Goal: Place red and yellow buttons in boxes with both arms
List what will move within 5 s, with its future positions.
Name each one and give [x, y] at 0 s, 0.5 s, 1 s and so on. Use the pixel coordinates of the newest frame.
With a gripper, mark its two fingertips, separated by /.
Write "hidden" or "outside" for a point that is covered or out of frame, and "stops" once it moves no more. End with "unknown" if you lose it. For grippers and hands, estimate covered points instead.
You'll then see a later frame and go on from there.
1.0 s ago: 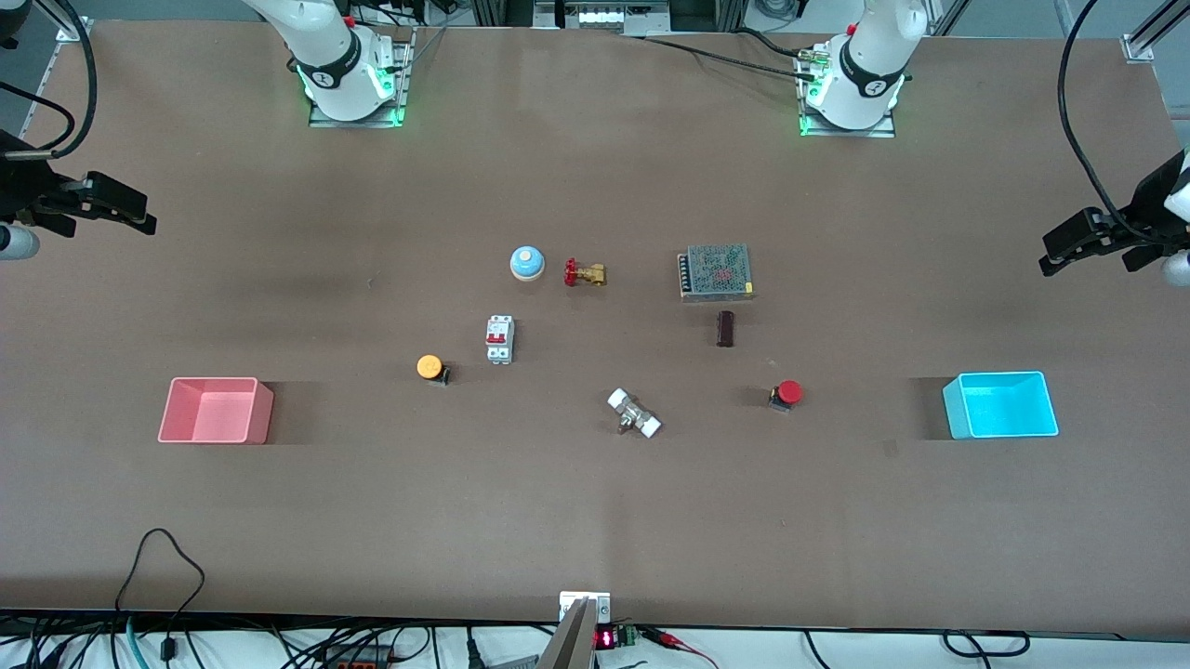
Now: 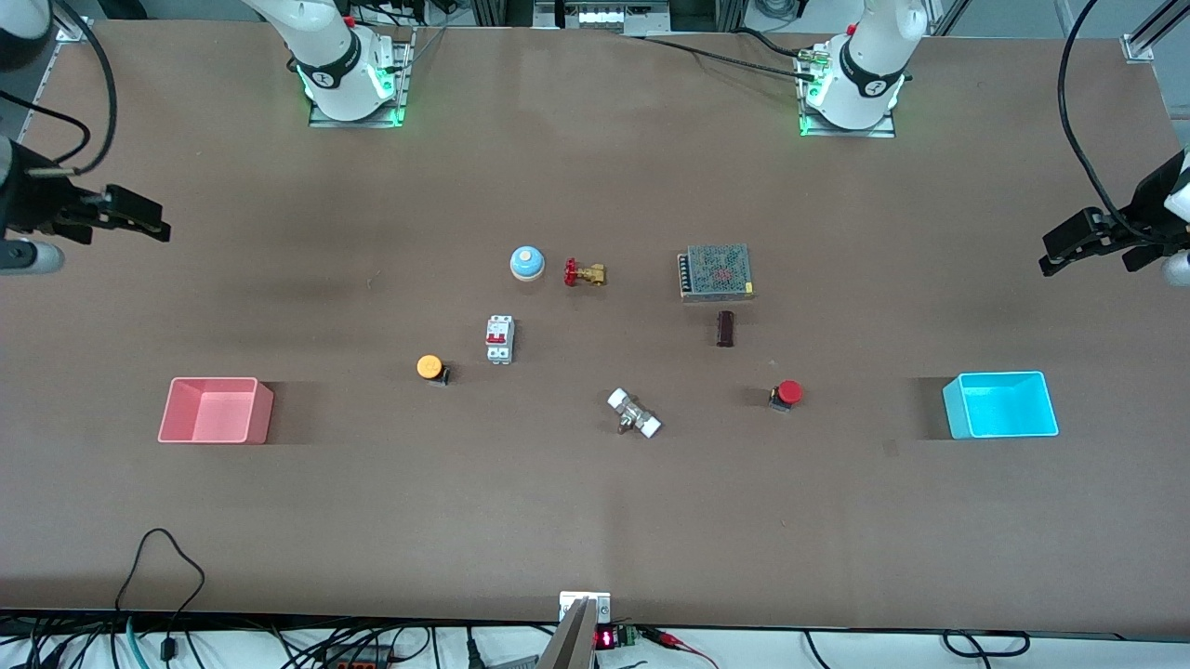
yellow push button: [433, 370] [433, 370] [433, 370] [433, 370] [433, 370] [433, 370] [433, 370] [433, 370] [414, 381] [367, 400] [259, 403]
red push button: [785, 394] [785, 394] [785, 394] [785, 394] [785, 394] [785, 394] [785, 394] [827, 403] [918, 412] [998, 410] [990, 401]
robot's left gripper: [1045, 269]/[1122, 265] [986, 295]/[1056, 295] [876, 359]/[935, 354] [799, 391]/[851, 382] [766, 395]/[814, 385] [764, 393]/[805, 385] [772, 394]/[794, 389] [805, 405]/[827, 399] [913, 411]/[936, 407] [1000, 405]/[1024, 402] [995, 396]/[1017, 394]
robot's right gripper: [93, 240]/[165, 237] [190, 306]/[257, 297] [304, 338]/[363, 330] [364, 355]/[420, 348] [395, 363]/[448, 359] [400, 368]/[451, 366] [402, 368]/[452, 366] [411, 369]/[446, 368] [417, 375]/[437, 374] [347, 403]/[369, 404] [240, 403]/[261, 405]

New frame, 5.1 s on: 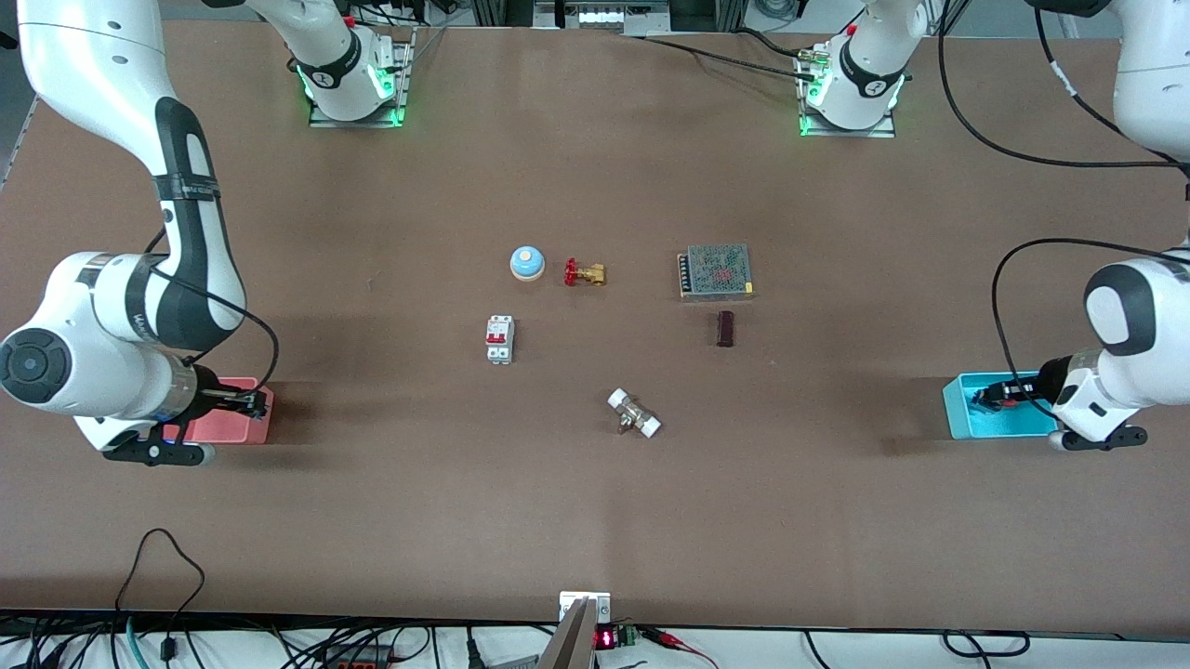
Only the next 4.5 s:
yellow push button: [244, 403] [219, 399] [210, 396] [215, 404] [223, 411] stops
robot's left gripper: [989, 396]/[1010, 394] [986, 408]/[1018, 406] [996, 424]/[1052, 424] [981, 404]/[1041, 406] [989, 349]/[1057, 351] [1019, 303]/[1091, 302] [1024, 290]/[1096, 289] [1035, 271]/[1108, 270] [1036, 267]/[1111, 266] [1031, 249]/[1106, 249]
robot's right gripper: [233, 402]/[255, 404] [201, 397]/[223, 399] [195, 394]/[216, 393] [198, 403]/[219, 402] [205, 411]/[226, 409] [196, 413]/[233, 410] [156, 407]/[214, 404] [125, 364]/[192, 358] [93, 263]/[166, 259] [75, 242]/[148, 241]

